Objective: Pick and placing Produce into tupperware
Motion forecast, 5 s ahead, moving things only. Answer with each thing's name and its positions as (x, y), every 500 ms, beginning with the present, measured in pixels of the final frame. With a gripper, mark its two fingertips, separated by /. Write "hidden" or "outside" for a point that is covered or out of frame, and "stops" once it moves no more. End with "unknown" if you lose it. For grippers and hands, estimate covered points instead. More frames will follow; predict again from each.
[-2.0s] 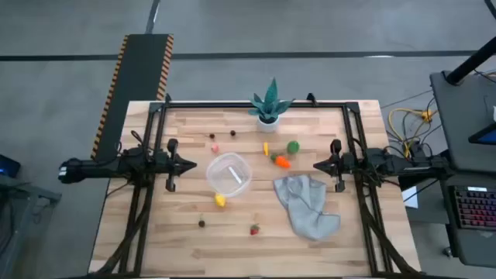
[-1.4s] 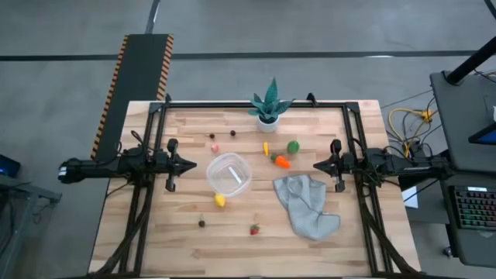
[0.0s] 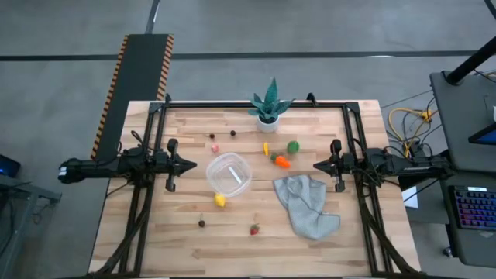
robot's right gripper: (313, 165)/(313, 165) (313, 165)/(313, 165) (313, 165)/(313, 165) (313, 165)/(313, 165) (311, 158)/(311, 154) (297, 152)/(303, 139) (294, 151)/(303, 139) (292, 150)/(302, 139) (292, 150)/(302, 140) (284, 152)/(294, 141) (283, 150)/(294, 140)

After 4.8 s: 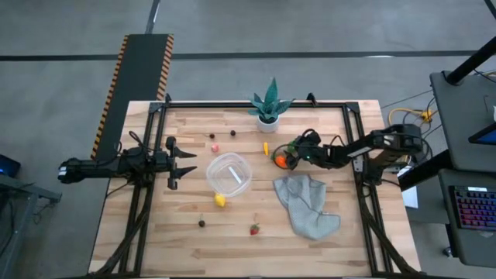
green lime: (293, 147) (293, 147) (293, 147) (277, 152) (260, 157) (244, 162) (237, 164) (231, 166) stops
robot's right gripper: (284, 151)/(294, 140) (284, 149)/(293, 140) (286, 147)/(292, 141) (283, 144)/(289, 139) (264, 150)/(267, 142) (236, 167)/(239, 158) (224, 171)/(226, 162) stops

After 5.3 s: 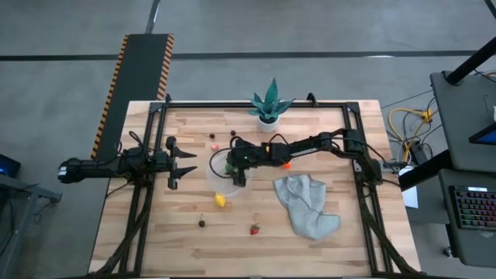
robot's right gripper: (225, 173)/(226, 160) (223, 168)/(225, 152) (244, 148)/(247, 131) (271, 150)/(276, 134) (277, 158)/(282, 144) (277, 159)/(284, 146) (274, 166)/(280, 153) stops

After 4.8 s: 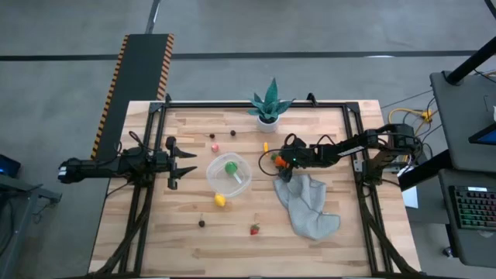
orange toy carrot: (281, 161) (281, 160) (281, 159) (275, 155) (266, 155) (249, 160) (239, 174) (239, 176) (237, 178) stops
robot's right gripper: (276, 166)/(281, 154) (277, 164)/(280, 157) (278, 162)/(280, 158) (276, 158)/(278, 154) (262, 159)/(264, 153) (246, 165)/(247, 159) (238, 181)/(237, 175) stops

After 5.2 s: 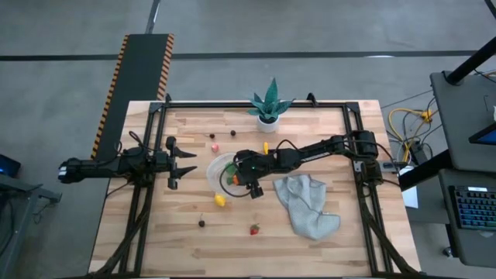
robot's right gripper: (237, 184)/(235, 176) (237, 185)/(234, 175) (238, 182)/(235, 172) (245, 164)/(244, 154) (253, 144)/(258, 136) (260, 142)/(266, 137) (259, 146)/(266, 141) (261, 151)/(268, 147) (259, 153)/(265, 148) (260, 153)/(265, 149) (263, 151)/(263, 151)

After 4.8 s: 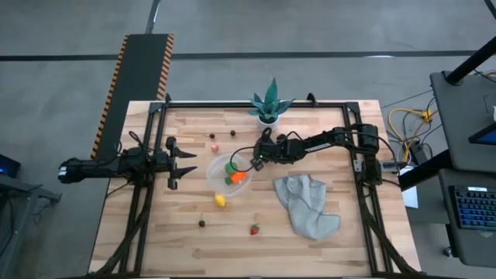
small yellow corn: hidden hidden (255, 157) (248, 166) (240, 175) (237, 178) (236, 179) (235, 181) (235, 181) (235, 181) (236, 188)
robot's right gripper: (262, 151)/(263, 151) (263, 151)/(263, 150) (258, 152)/(258, 152) (245, 169)/(245, 168) (242, 180)/(242, 179) (241, 180)/(241, 180) (237, 183)/(237, 182) (238, 182)/(238, 181) stops

